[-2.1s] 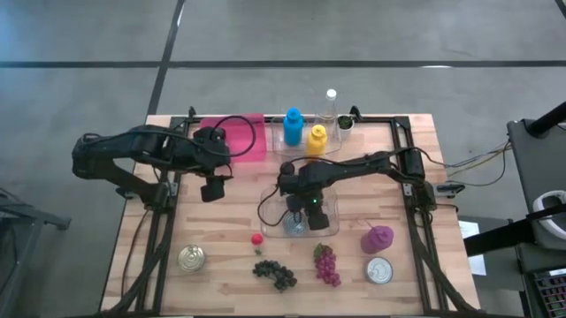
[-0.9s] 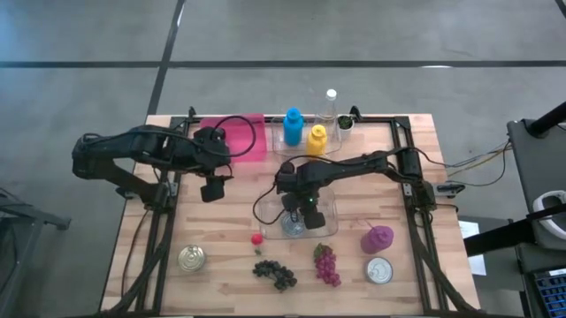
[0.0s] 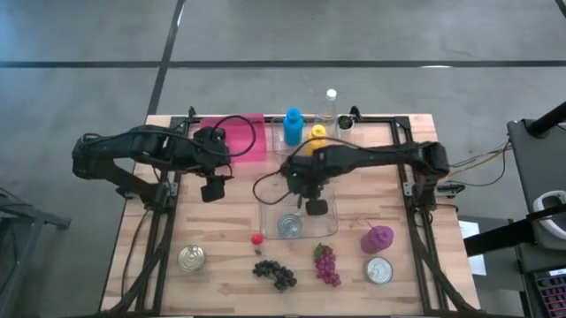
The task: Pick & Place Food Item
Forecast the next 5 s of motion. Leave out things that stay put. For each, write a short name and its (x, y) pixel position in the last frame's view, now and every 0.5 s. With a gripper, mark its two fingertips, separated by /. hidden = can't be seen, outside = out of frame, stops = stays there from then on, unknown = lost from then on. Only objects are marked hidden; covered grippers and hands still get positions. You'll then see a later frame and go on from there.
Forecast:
gold can with blue label: (192, 258) (192, 258) (192, 258) (192, 258) (192, 258) (192, 258) (192, 258) (192, 258) (192, 258) (197, 254) (206, 239)
robot's left gripper: (230, 157)/(233, 177) (230, 158)/(234, 177) (231, 168)/(238, 184) (225, 198)/(237, 207) (214, 222)/(229, 227) (203, 240)/(219, 244) (200, 250)/(215, 255) (200, 253)/(215, 257) (202, 253)/(216, 257) (206, 249)/(220, 254) (214, 237)/(227, 243)
robot's right gripper: (303, 195)/(303, 195) (315, 174)/(315, 174) (333, 170)/(333, 170) (346, 164)/(346, 164) (352, 160)/(352, 160) (347, 158)/(347, 158) (340, 156)/(340, 156) (336, 158)/(336, 158) stops

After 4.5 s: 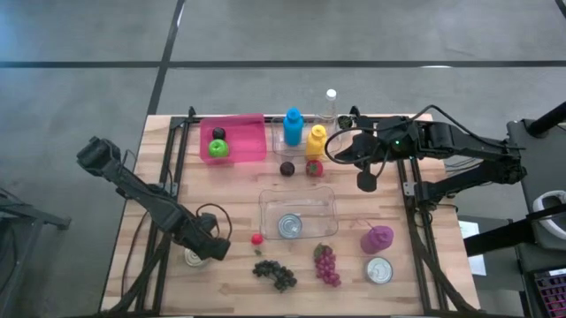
gold can with blue label: (197, 254) (206, 239) (216, 225) (223, 214) (222, 214) (222, 214) (222, 214) (221, 213) (221, 213) (217, 210) (217, 207)
robot's left gripper: (206, 249)/(220, 254) (214, 237)/(227, 243) (223, 215)/(236, 222) (227, 208)/(240, 214) (209, 206)/(220, 212) (216, 211)/(218, 212) (214, 211)/(215, 211) (210, 211)/(210, 211) (211, 210)/(211, 210) (208, 209)/(208, 209) (204, 209)/(204, 209)

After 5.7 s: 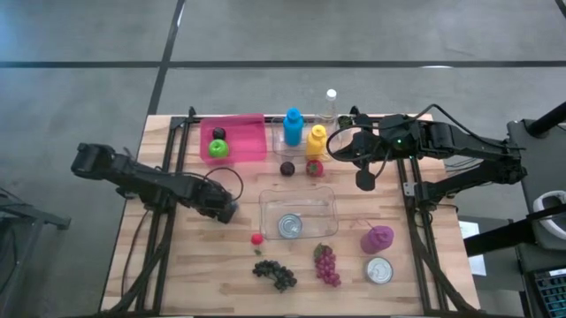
robot's left gripper: (216, 212)/(216, 212) (217, 212)/(217, 212) (228, 213)/(228, 213) (228, 214)/(228, 214) (229, 209)/(229, 209) (230, 200)/(231, 200) (219, 195)/(222, 203) (217, 192)/(215, 201) (218, 190)/(216, 199) (225, 187)/(222, 195) (230, 189)/(223, 205)

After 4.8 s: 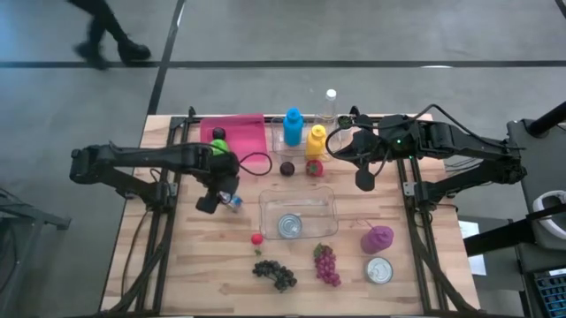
gold can with blue label: (230, 201) (230, 201) (230, 201) (232, 199) (234, 194) (240, 180) (267, 183) (288, 202) (293, 214) (295, 223) (292, 222)
robot's left gripper: (230, 188)/(225, 201) (233, 188)/(225, 206) (231, 191)/(226, 207) (232, 192)/(229, 202) (234, 186)/(231, 196) (238, 167)/(237, 178) (260, 175)/(263, 184) (287, 197)/(289, 207) (287, 208)/(290, 218) (291, 218)/(292, 227) (290, 217)/(291, 229)

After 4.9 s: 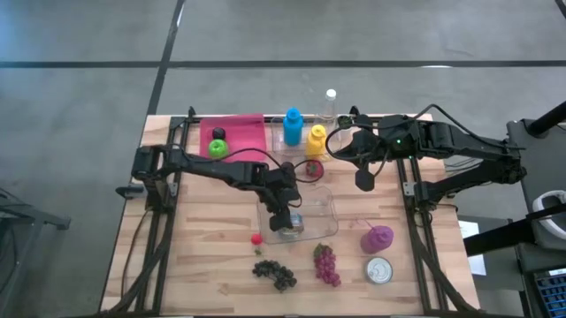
robot's left gripper: (290, 218)/(291, 229) (289, 213)/(292, 228) (288, 199)/(290, 216) (289, 194)/(290, 210) (285, 191)/(287, 206) (285, 196)/(286, 210) (284, 198)/(284, 215) (284, 197)/(284, 220) (287, 202)/(287, 222) (288, 205)/(289, 220) (288, 206)/(289, 217)

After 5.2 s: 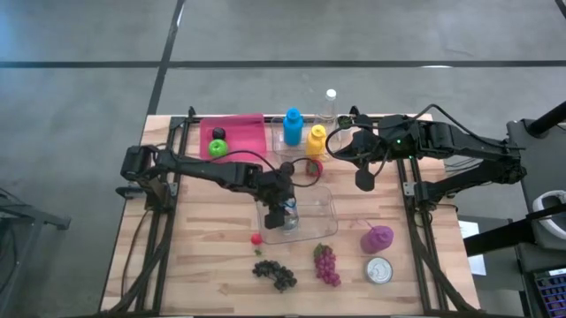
gold can with blue label: (287, 213) (290, 210) (297, 208) (308, 212) (314, 217) (315, 217) (313, 216) (314, 214) stops
robot's left gripper: (288, 203)/(288, 214) (289, 201)/(290, 212) (296, 202)/(298, 212) (307, 203)/(310, 212) (317, 210)/(318, 218) (316, 210)/(317, 219) (313, 207)/(316, 221) (313, 198)/(316, 215) (314, 196)/(317, 213) (309, 196)/(311, 213) (309, 204)/(307, 219)

